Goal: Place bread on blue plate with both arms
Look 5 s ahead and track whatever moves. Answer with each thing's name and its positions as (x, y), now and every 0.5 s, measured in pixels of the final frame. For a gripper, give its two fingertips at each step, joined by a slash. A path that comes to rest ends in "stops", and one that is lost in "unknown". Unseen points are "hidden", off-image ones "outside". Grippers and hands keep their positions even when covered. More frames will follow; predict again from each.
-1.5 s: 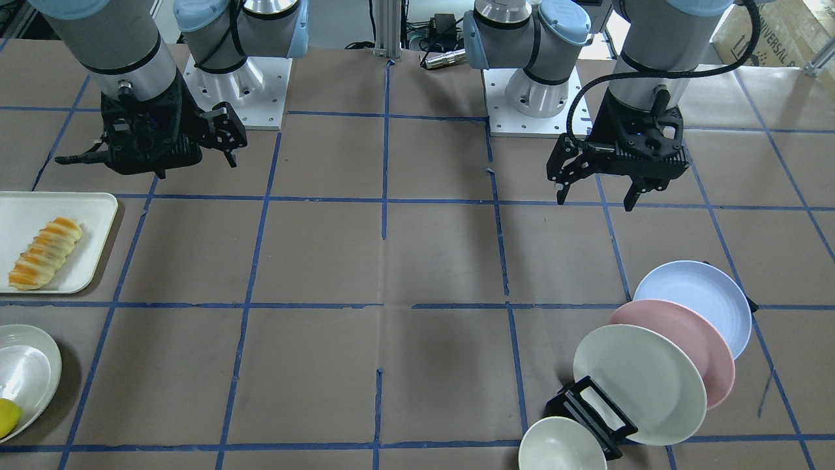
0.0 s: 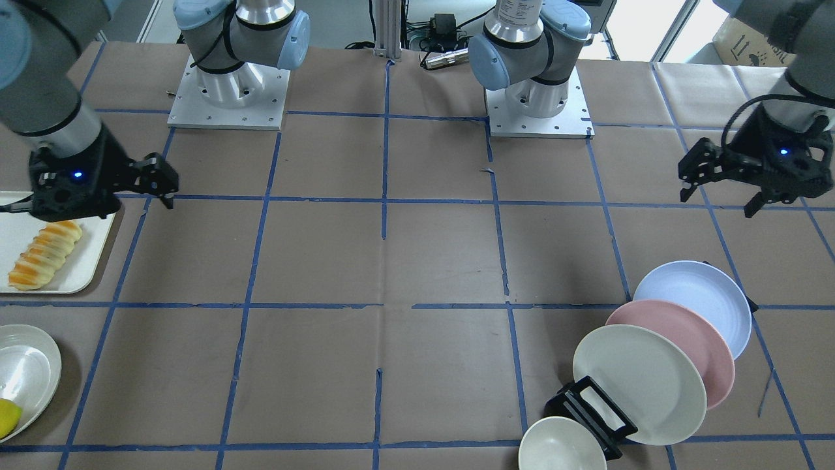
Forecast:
striped bread roll: (46, 253) (46, 253) (46, 253) (46, 253) (46, 253) (35, 246) (22, 236) (21, 215) (44, 186) (135, 162) (166, 160)
blue plate: (693, 312) (693, 312) (693, 312) (693, 312) (693, 312) (696, 307) (700, 301) (710, 283) (712, 240) (657, 142) (543, 180)
robot's left gripper: (738, 216)/(679, 201) (811, 260)/(754, 238) (818, 339)/(767, 313) (759, 359)/(718, 337) (742, 360)/(704, 339) (727, 352)/(711, 343) (739, 339)/(736, 338) (764, 310)/(761, 309) (780, 234)/(778, 233) (712, 171)/(709, 170) (596, 219)/(593, 218)
robot's right gripper: (173, 203)/(113, 212) (78, 220)/(24, 223) (64, 235)/(16, 236) (67, 248)/(22, 248) (67, 250)/(33, 251) (52, 251)/(45, 252) (33, 237)/(26, 238) (28, 201)/(19, 202) (73, 177)/(65, 178) (151, 156)/(144, 156) (198, 143)/(191, 143)

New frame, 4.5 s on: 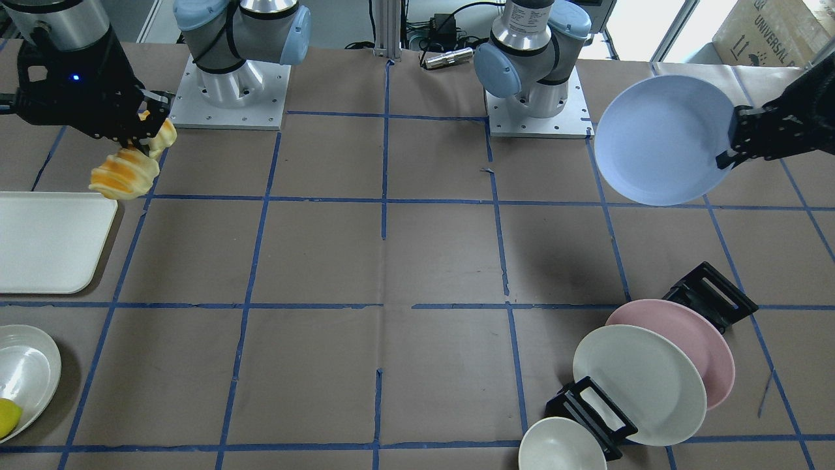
striped bread roll: (133, 162) (164, 160) (195, 158) (231, 178) (270, 222) (330, 251) (370, 266) (377, 264) (387, 259) (394, 256) (394, 256)
blue plate: (665, 140) (551, 177) (437, 215) (378, 239) (376, 251) stops
robot's left gripper: (720, 170)/(717, 169) (604, 216)/(601, 216) (492, 244)/(489, 244) (418, 227)/(411, 228) (486, 247)/(436, 245) (600, 257)/(548, 249) (650, 228)/(598, 223) (669, 201)/(611, 195) (652, 207)/(596, 198) (640, 209)/(583, 198) (647, 203)/(588, 199)
robot's right gripper: (147, 156)/(139, 157) (197, 144)/(190, 144) (215, 142)/(208, 141) (240, 164)/(234, 164) (274, 208)/(267, 208) (344, 246)/(338, 246) (377, 251)/(372, 251) (379, 249)/(372, 250) (396, 240)/(358, 245) (377, 246)/(328, 255) (289, 239)/(232, 250)

